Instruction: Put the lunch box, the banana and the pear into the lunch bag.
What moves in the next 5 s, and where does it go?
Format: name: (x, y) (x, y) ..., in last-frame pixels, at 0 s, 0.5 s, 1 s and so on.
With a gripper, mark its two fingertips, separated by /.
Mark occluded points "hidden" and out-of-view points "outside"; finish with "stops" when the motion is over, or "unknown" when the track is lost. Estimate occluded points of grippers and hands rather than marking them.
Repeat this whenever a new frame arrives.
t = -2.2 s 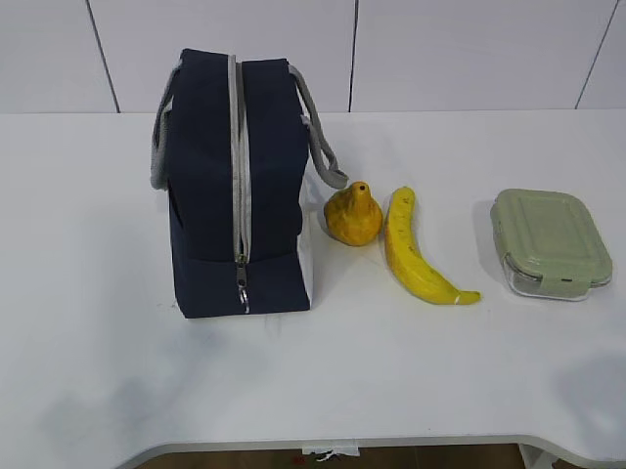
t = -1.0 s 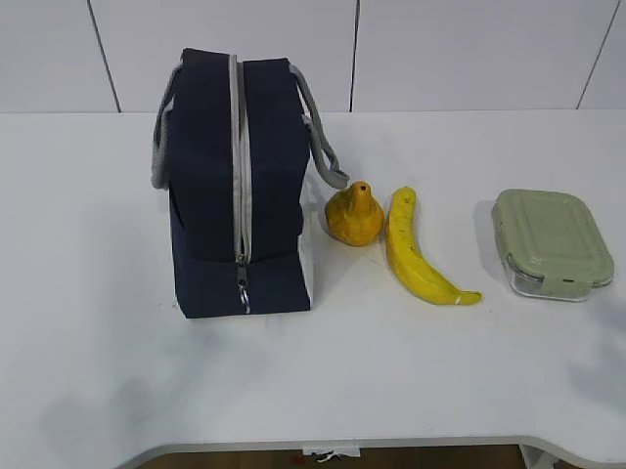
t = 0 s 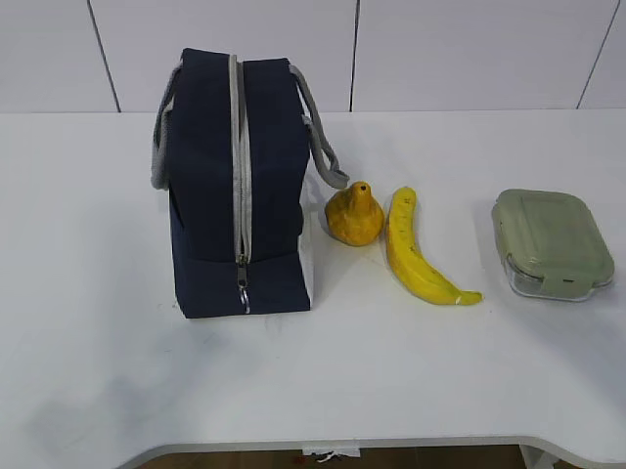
robot's right gripper: outside outside outside outside outside (623, 192)/outside (614, 199)/outside (592, 220)/(621, 241) (588, 211)/(614, 230) (610, 211)/outside (605, 206)/outside

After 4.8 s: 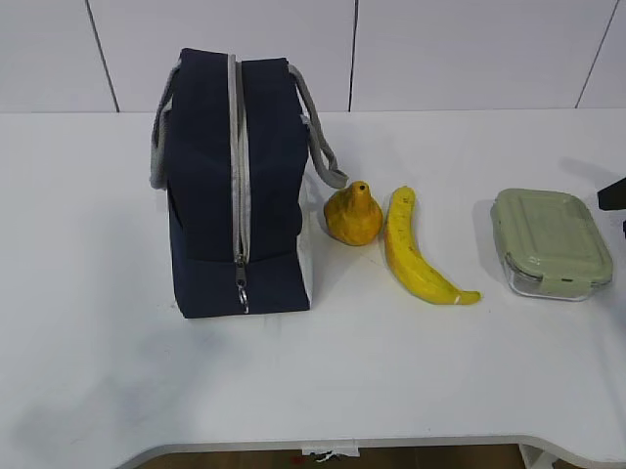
robot's right gripper: (607, 203)/outside (606, 214)/outside (592, 216)/(618, 242) (583, 225)/(608, 253) (574, 223)/(597, 253) (574, 222)/(596, 252) (566, 223)/(589, 252) (568, 226)/(588, 252) (569, 227)/(584, 247) stops

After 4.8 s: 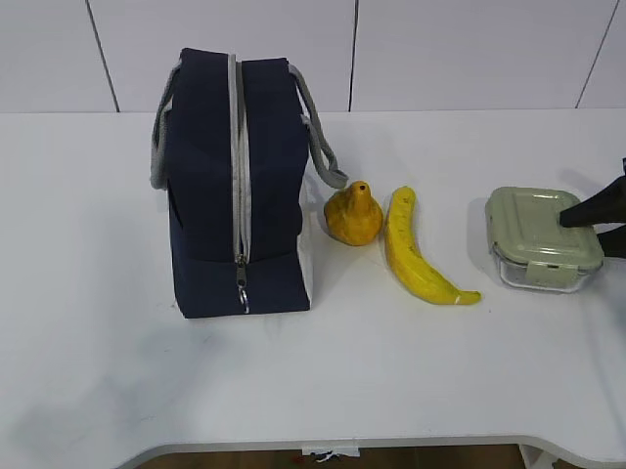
green-lidded lunch box: (544, 238) (556, 236) (536, 191) (472, 96) (387, 7) (348, 20) (309, 34) (276, 54) (269, 100) (262, 145) (255, 174)
robot's left gripper: outside outside outside outside (22, 181)/(60, 164) (127, 118)/(159, 103) (194, 138)/(201, 134) (198, 111)/(200, 110) (200, 113)/(201, 112) (197, 124)/(198, 124) (163, 170)/(164, 170)
robot's right gripper: (569, 225)/(584, 247) (579, 218)/(595, 241) (560, 170)/(577, 194) (503, 81)/(515, 111) outside/(427, 0) outside outside/(340, 16) (308, 32)/(326, 61) (325, 95)/(348, 111) (256, 120)/(282, 136) (248, 169)/(272, 185)

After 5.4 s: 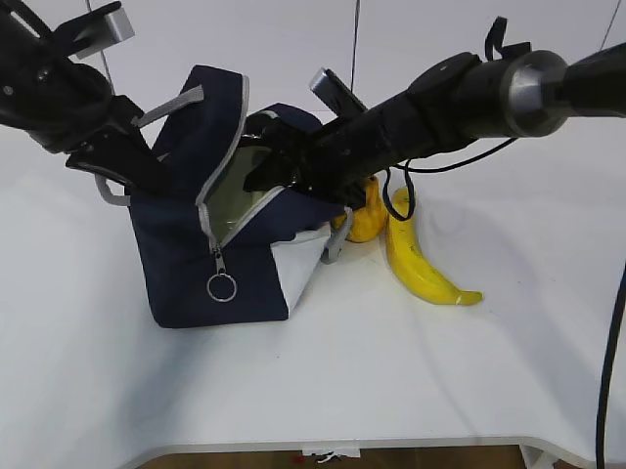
green-lidded lunch box: (250, 193) (247, 200) (243, 204) (241, 208) (239, 209) stops
yellow banana: (418, 256) (418, 256) (418, 256) (418, 256) (418, 256) (418, 256) (418, 256) (418, 256) (422, 255) (428, 186) (423, 108)
robot's left gripper: (169, 192)/(170, 192) (170, 195)/(171, 195) (169, 197)/(171, 197) (169, 198)/(170, 198) (169, 197)/(170, 197) (162, 204)/(163, 204) (158, 206)/(160, 206) (158, 207)/(159, 207) (158, 208)/(159, 208) (158, 208)/(159, 208) (168, 201)/(169, 201)
robot's right gripper: (251, 185)/(274, 200) (250, 191)/(274, 207) (243, 171)/(275, 187) (284, 128)/(321, 134) (324, 101)/(365, 103) (396, 163)/(440, 155) (397, 229)/(439, 222) (388, 244)/(427, 236) (391, 261)/(422, 255) (423, 230)/(444, 221) (399, 114)/(423, 109)

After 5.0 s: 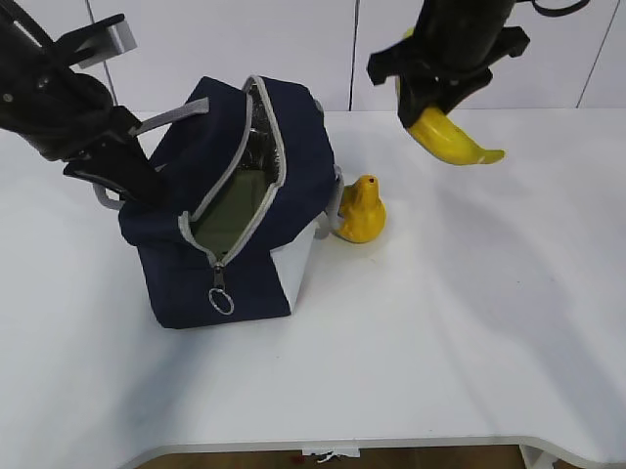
navy lunch bag: (229, 198) (231, 195) (234, 193) (230, 192) (227, 191) (222, 190) (215, 189) stops
green-lidded lunch box: (235, 210) (238, 211) (238, 211) (235, 211) (233, 212) (229, 212) (221, 213) stops
yellow banana: (434, 110) (290, 79) (241, 111) (227, 135) (213, 158) (201, 176) (193, 171) (192, 172) (192, 173) hidden hidden
yellow pear: (359, 211) (358, 212) (358, 212) (357, 213) (355, 214) (354, 215) (354, 215) (354, 215) (355, 215) (358, 197) (359, 149)
robot's left gripper: (165, 203)/(166, 203) (190, 178)/(191, 178) (199, 170)/(200, 170) (185, 141)/(186, 141) (182, 137)/(183, 137) (152, 157)/(153, 157) (144, 162)/(145, 162) (143, 168)/(144, 168) stops
robot's right gripper: (409, 121)/(433, 115) (275, 75)/(297, 81) (223, 98)/(242, 108) (244, 152)/(262, 157) (232, 156)/(269, 167) (287, 120)/(328, 117) (356, 130)/(399, 119) (339, 187)/(380, 179) (348, 198)/(383, 190) (359, 195)/(376, 191) (363, 160)/(378, 157)

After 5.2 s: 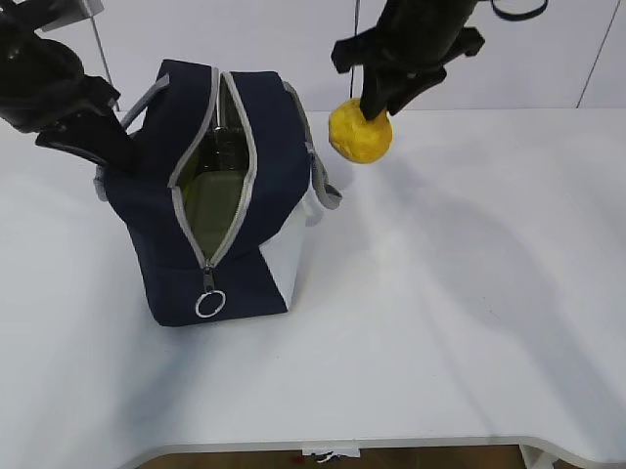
navy lunch bag: (212, 190) (212, 190) (212, 190) (212, 190) (218, 190) (253, 191) (287, 192) (320, 189) (329, 176) (326, 187) (323, 191)
yellow pear: (360, 130) (272, 77) (225, 114) (226, 151) (232, 169) hidden hidden hidden (350, 153) hidden hidden
robot's left gripper: (142, 169)/(143, 169) (142, 167)/(143, 167) (144, 165)/(145, 165) (145, 165)/(146, 165) (145, 165)/(146, 165) (146, 165)/(147, 165) (197, 142)/(198, 142) (259, 126)/(259, 126) (296, 115)/(296, 115) (293, 118)/(300, 114) (242, 96)/(253, 85)
robot's right gripper: (369, 108)/(385, 105) (287, 24)/(304, 30) (232, 98)/(249, 103) (226, 106)/(270, 117) (275, 90)/(320, 91) (277, 133)/(308, 134) (323, 106)/(324, 106) (390, 99)/(391, 99) (379, 105)/(380, 105) (341, 115)/(367, 111) (333, 71)/(372, 68)

